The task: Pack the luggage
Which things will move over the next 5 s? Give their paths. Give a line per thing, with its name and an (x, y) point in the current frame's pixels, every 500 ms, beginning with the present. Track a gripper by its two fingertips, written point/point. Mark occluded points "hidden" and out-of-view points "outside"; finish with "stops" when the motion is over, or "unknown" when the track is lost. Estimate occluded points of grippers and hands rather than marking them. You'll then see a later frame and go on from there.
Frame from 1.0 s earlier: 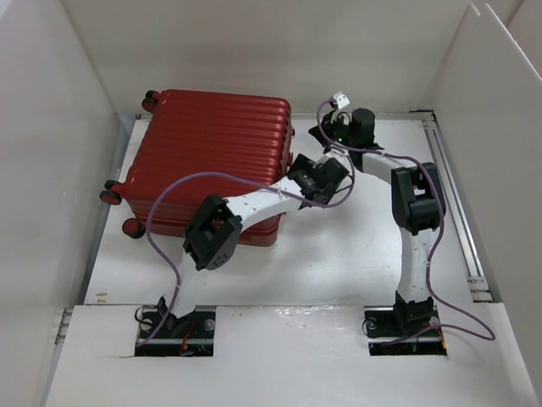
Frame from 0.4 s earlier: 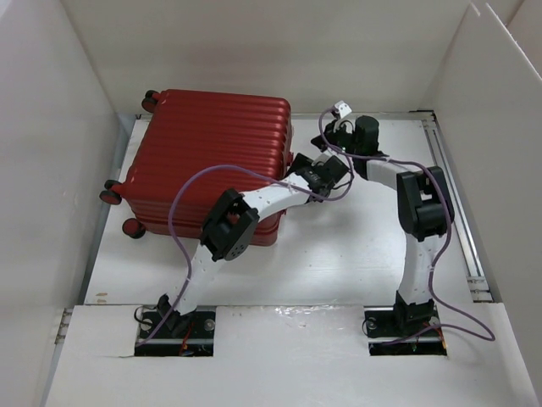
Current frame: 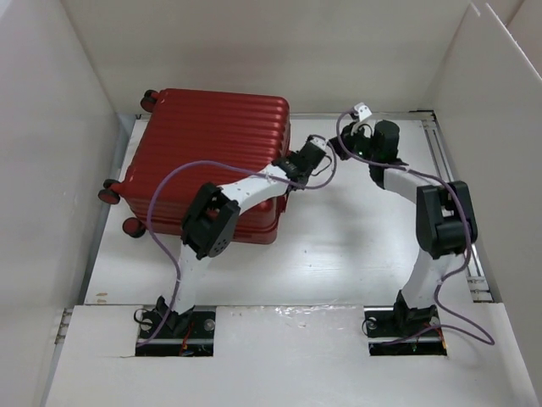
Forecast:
red hard-shell suitcase: (207, 165) (216, 184) (222, 188) stops
robot's left gripper: (290, 181)/(293, 183) (255, 260)/(253, 267) (244, 270)/(242, 277) (244, 270)/(242, 277) (244, 269)/(242, 276) (244, 269)/(242, 276) (244, 269)/(242, 276) (244, 269)/(242, 276) (244, 269)/(242, 276) (245, 268)/(243, 275) (251, 267)/(249, 274)
robot's right gripper: (326, 141)/(326, 141) (327, 170)/(327, 170) (303, 245)/(314, 231) (296, 263)/(309, 252) (292, 259)/(299, 255) (297, 253)/(297, 253) (295, 255)/(301, 253) (297, 255)/(298, 254) (300, 251)/(300, 251) (310, 238)/(310, 238) (313, 218)/(313, 218)

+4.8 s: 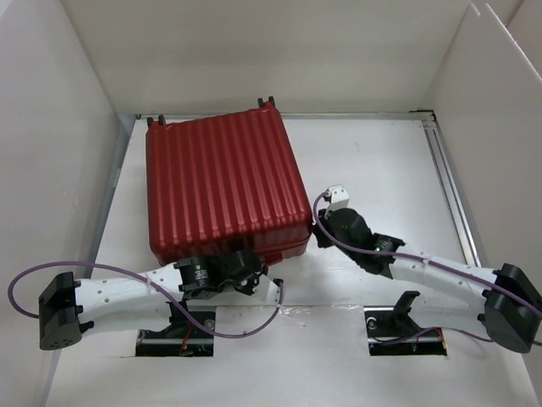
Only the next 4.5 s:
red hard-shell suitcase: (226, 186) (221, 184) (216, 182) (213, 181) (216, 179) (234, 169) (259, 153) stops
robot's left gripper: (250, 267)/(249, 274) (247, 261)/(246, 268) (251, 246)/(247, 266) (192, 131)/(210, 141) (108, 187)/(118, 184) (162, 174)/(169, 174) (188, 160)/(195, 160) (175, 161)/(191, 161) (88, 129)/(115, 120) (99, 163)/(127, 158)
robot's right gripper: (315, 226)/(315, 226) (303, 205)/(303, 205) (293, 197)/(293, 197) (293, 189)/(293, 189) (293, 188)/(293, 188) (310, 194)/(310, 194) (329, 184)/(329, 184) (341, 181)/(359, 176) (407, 153)/(443, 155) (419, 164)/(457, 171)

